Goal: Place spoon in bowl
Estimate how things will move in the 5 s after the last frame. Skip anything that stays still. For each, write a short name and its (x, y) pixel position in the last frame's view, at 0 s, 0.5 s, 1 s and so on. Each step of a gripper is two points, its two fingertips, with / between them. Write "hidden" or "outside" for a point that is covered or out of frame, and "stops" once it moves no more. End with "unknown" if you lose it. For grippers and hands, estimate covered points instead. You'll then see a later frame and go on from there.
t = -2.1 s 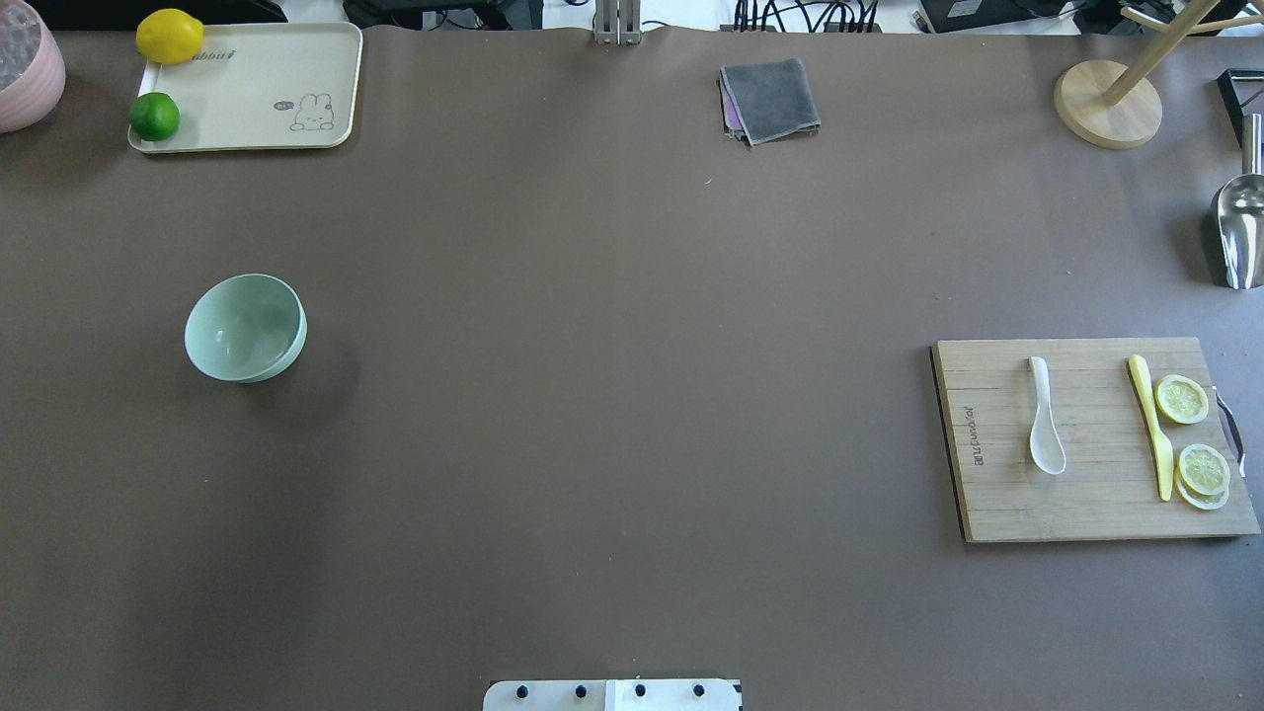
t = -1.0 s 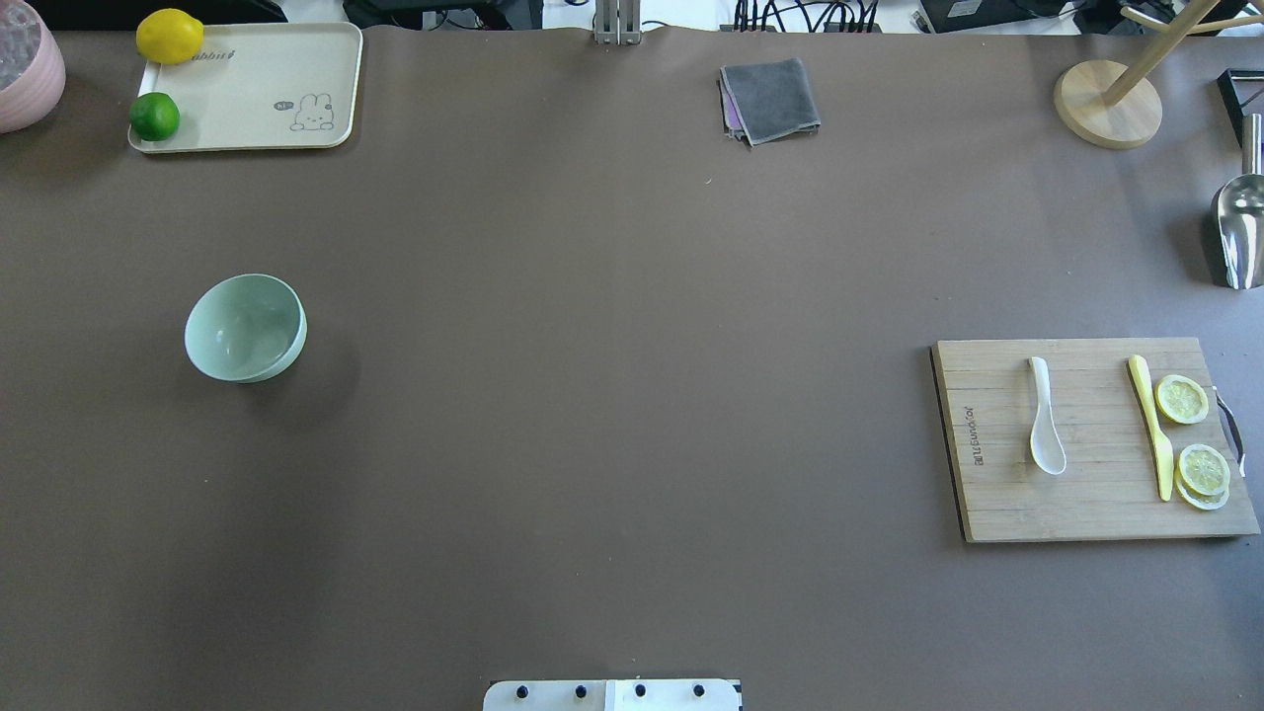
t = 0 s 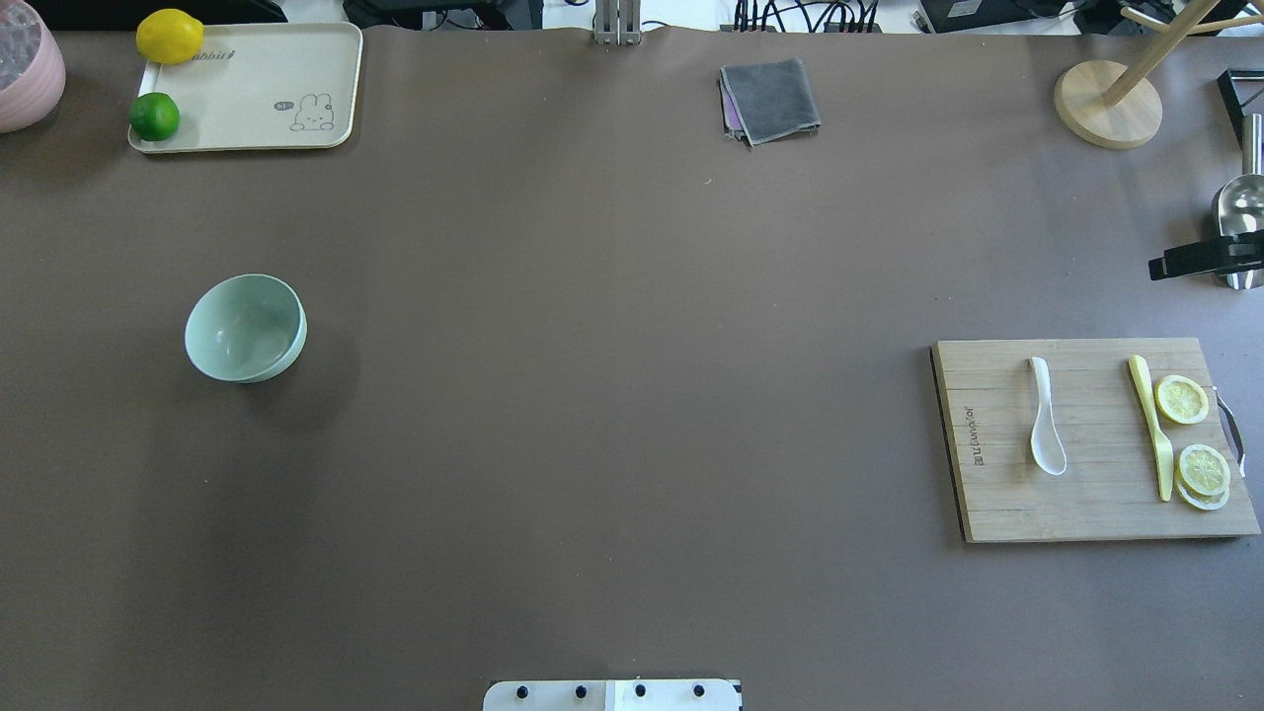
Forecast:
mint green bowl: (245, 328) (245, 328) (245, 328) (256, 323) (328, 315) (478, 313) (560, 336) (613, 369) stops
robot's left gripper: outside (94, 300)/(147, 309) (202, 322)/(250, 324) (253, 340)/(264, 340) (305, 322)/(307, 322) (434, 327)/(437, 326) (547, 380)/(551, 379) (522, 381)/(572, 375) (299, 294)/(362, 286) (170, 289)/(232, 293) (161, 290)/(223, 296)
robot's right gripper: (1161, 267)/(1240, 257) (1055, 272)/(1132, 273) (1010, 297)/(1084, 309) (999, 322)/(1073, 333) (996, 329)/(1070, 339) (999, 347)/(1074, 356) (1001, 354)/(1077, 361) (1000, 363)/(1078, 368) (1023, 382)/(1099, 383) (1038, 397)/(1091, 399) (1033, 404)/(1078, 406)

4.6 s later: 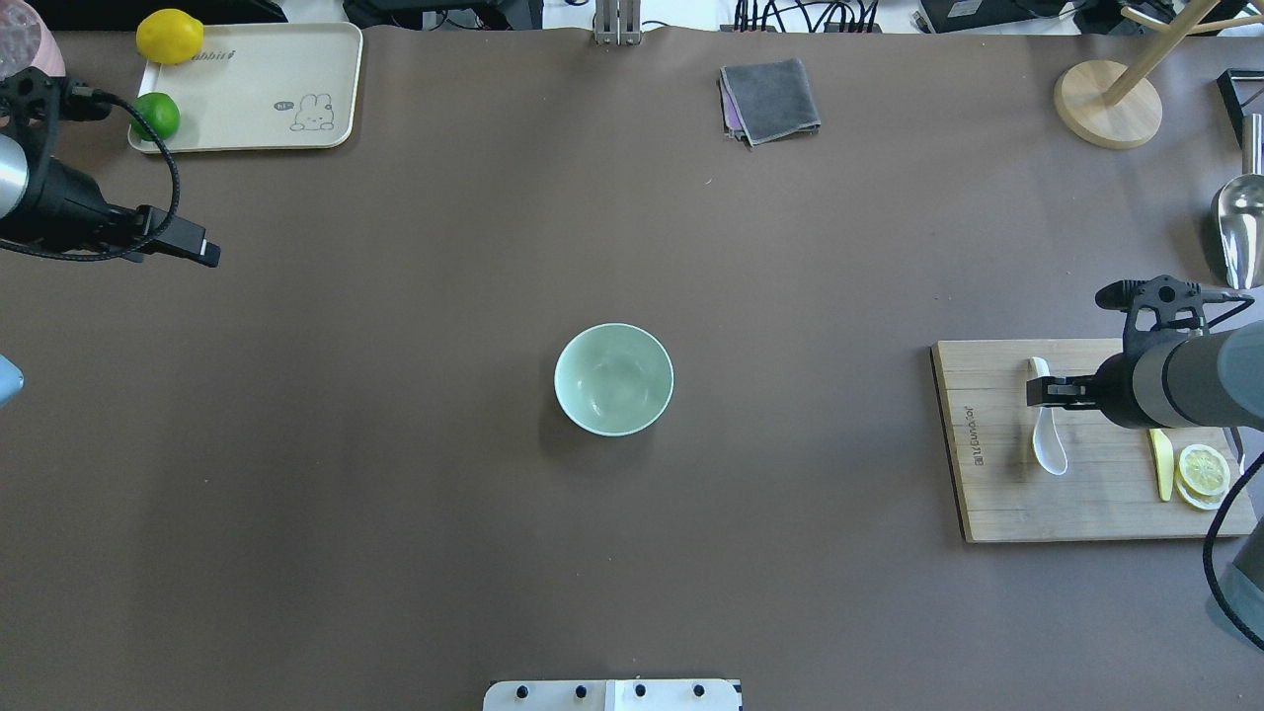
white soup spoon: (1045, 419) (1044, 419) (1043, 419) (1023, 410) (910, 394) (725, 377) (640, 368) stops
robot's left gripper: (165, 289)/(227, 294) (161, 291)/(223, 296) (161, 290)/(223, 295) (162, 290)/(224, 294) (162, 292)/(224, 296) (165, 294)/(226, 298) (167, 295)/(228, 299) (165, 295)/(226, 300) (37, 265)/(100, 279) outside outside
robot's right gripper: (1037, 399)/(1088, 400) (1034, 404)/(1078, 406) (1032, 400)/(1057, 402) (1023, 395)/(1037, 396) (885, 373)/(899, 376) (703, 362)/(716, 368) (644, 345)/(671, 357) (659, 316)/(736, 339) (844, 273)/(933, 269) (1140, 255)/(1230, 229) outside

